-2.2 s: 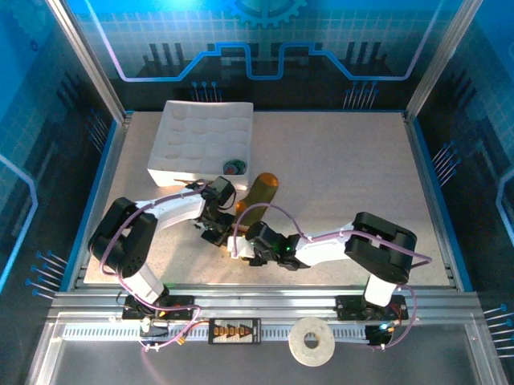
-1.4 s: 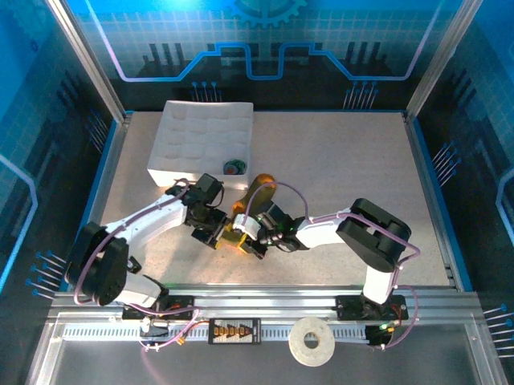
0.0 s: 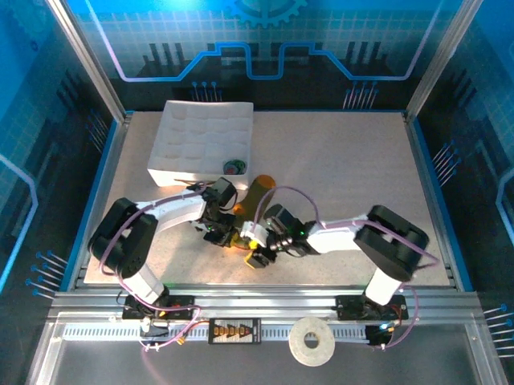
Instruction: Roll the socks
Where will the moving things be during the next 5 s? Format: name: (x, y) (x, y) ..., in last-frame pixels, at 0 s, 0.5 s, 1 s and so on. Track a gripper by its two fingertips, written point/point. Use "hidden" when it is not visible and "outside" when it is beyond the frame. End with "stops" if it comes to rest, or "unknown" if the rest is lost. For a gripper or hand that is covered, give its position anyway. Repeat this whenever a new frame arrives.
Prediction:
robot's left gripper: (232, 244)/(233, 243) (231, 244)/(232, 242) (229, 242)/(230, 241) (220, 237)/(229, 220) (214, 238)/(221, 225) (221, 236)/(229, 224) (220, 237)/(226, 228) (225, 235)/(230, 228) (229, 231)/(231, 229) (229, 231)/(231, 229) (220, 234)/(228, 225)
robot's right gripper: (247, 260)/(250, 247) (245, 255)/(245, 242) (237, 242)/(237, 242) (238, 244)/(238, 243) (236, 239)/(237, 239) (238, 237)/(238, 237) (239, 235)/(240, 235) (240, 235)/(241, 234) (252, 254)/(256, 239) (242, 238)/(243, 231) (241, 233)/(241, 233)

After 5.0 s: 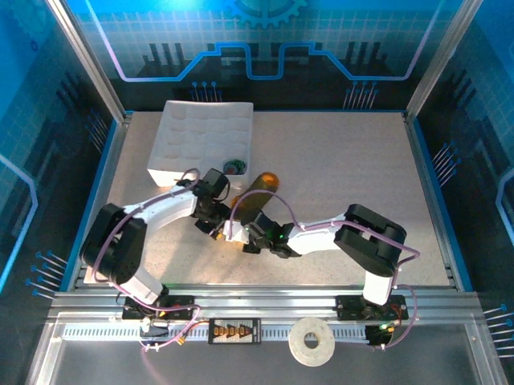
olive and orange socks: (249, 208) (248, 205) (249, 205) (249, 207) (246, 217) (243, 223) (243, 223) (243, 223) (242, 222) (241, 220) (239, 219)
robot's left gripper: (221, 234)/(229, 225) (214, 236)/(225, 222) (224, 233)/(233, 221) (230, 228)/(232, 226) (222, 246)/(223, 244) (221, 247)/(222, 246) (221, 247)/(223, 246) (221, 247)/(223, 246) (221, 247)/(223, 246) (214, 251)/(221, 240) (210, 252)/(217, 241)
robot's right gripper: (241, 233)/(241, 233) (240, 232)/(241, 231) (242, 230)/(242, 229) (242, 231)/(243, 230) (245, 260)/(246, 243) (235, 255)/(237, 241) (233, 253)/(235, 242) (232, 253)/(235, 240) (234, 248)/(234, 247) (233, 247)/(233, 246) (230, 244)/(230, 244)

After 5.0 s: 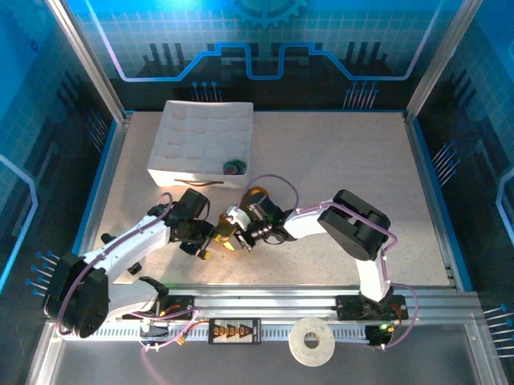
olive and orange socks: (239, 219) (239, 218) (240, 216) (240, 214) (240, 215) (240, 214) (238, 213) (239, 213) (239, 214) (234, 228) (234, 227)
robot's left gripper: (210, 252)/(217, 241) (211, 249)/(219, 238) (217, 245)/(224, 235) (219, 242)/(226, 233) (220, 241)/(227, 232) (215, 239)/(224, 228) (210, 236)/(219, 222) (216, 235)/(223, 225) (220, 233)/(221, 230) (212, 249)/(214, 247) (217, 248)/(218, 246)
robot's right gripper: (230, 244)/(230, 244) (230, 244)/(231, 243) (232, 243)/(235, 238) (245, 251)/(249, 237) (234, 242)/(236, 232) (233, 236)/(234, 235) (232, 235)/(233, 234) (232, 232)/(232, 232) (243, 251)/(247, 240) (228, 259)/(232, 244) (223, 256)/(226, 244)

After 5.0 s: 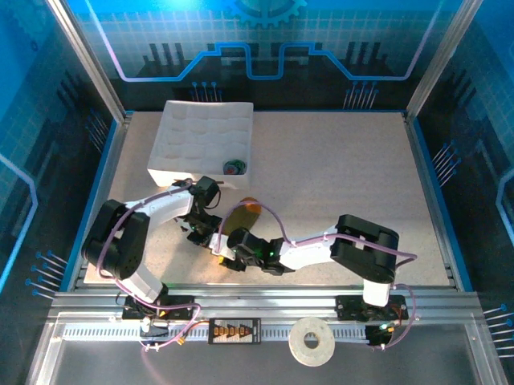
olive and orange socks: (234, 227) (234, 227) (235, 224) (235, 221) (235, 218) (236, 216) (239, 214) (240, 213) (239, 215) (236, 215) (233, 213)
robot's left gripper: (217, 248)/(218, 246) (217, 248)/(218, 246) (217, 249)/(220, 244) (216, 243)/(226, 226) (213, 234)/(221, 219) (214, 240)/(221, 229) (220, 239)/(228, 229) (222, 237)/(229, 228) (222, 236)/(230, 227) (215, 236)/(226, 222) (211, 232)/(221, 217)
robot's right gripper: (223, 256)/(227, 244) (223, 252)/(226, 244) (226, 247)/(227, 246) (230, 242)/(230, 240) (231, 238)/(231, 237) (233, 237)/(233, 236) (235, 235)/(237, 233) (246, 246)/(251, 234) (236, 239)/(239, 228) (234, 232)/(234, 231) (233, 231)/(233, 231)

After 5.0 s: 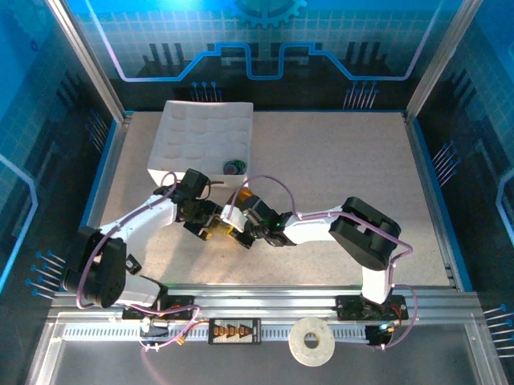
robot's left gripper: (211, 233)/(221, 218) (210, 235)/(220, 221) (215, 229)/(223, 217) (220, 227)/(225, 220) (223, 232)/(224, 231) (225, 236)/(226, 235) (225, 236)/(226, 234) (216, 239)/(226, 225) (211, 240)/(221, 223) (219, 228)/(227, 213) (225, 221)/(225, 221)
robot's right gripper: (233, 231)/(233, 231) (232, 226)/(232, 226) (233, 225)/(233, 225) (234, 224)/(234, 224) (247, 251)/(252, 239) (235, 245)/(239, 230) (232, 239)/(234, 233) (234, 232)/(235, 231) (233, 226)/(233, 225) stops

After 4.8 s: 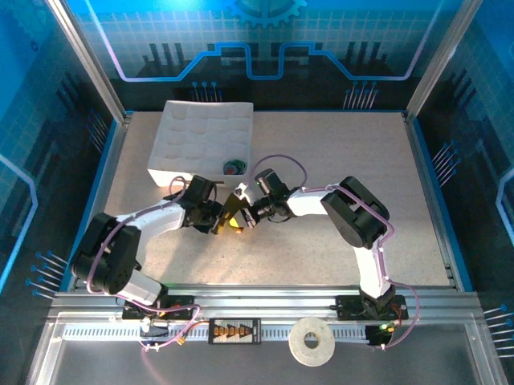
olive and orange socks: (234, 211) (238, 218) (236, 221) (234, 225) (233, 220) (233, 214) (233, 213) (234, 213) (231, 219) (229, 224) (226, 223)
robot's left gripper: (221, 226)/(226, 217) (224, 231)/(225, 230) (221, 237)/(222, 236) (221, 237)/(222, 236) (210, 242)/(221, 226) (211, 239)/(221, 222) (219, 230)/(227, 217) (223, 226)/(227, 221) (219, 239)/(222, 235) (220, 239)/(223, 235) (209, 241)/(219, 227)
robot's right gripper: (234, 223)/(235, 223) (246, 247)/(251, 234) (233, 251)/(235, 234) (231, 242)/(232, 235) (231, 235)/(232, 234) (234, 227)/(235, 226) (236, 225)/(236, 224) (244, 235)/(250, 228) (235, 250)/(238, 233) (229, 242)/(231, 234) (229, 236)/(229, 233)

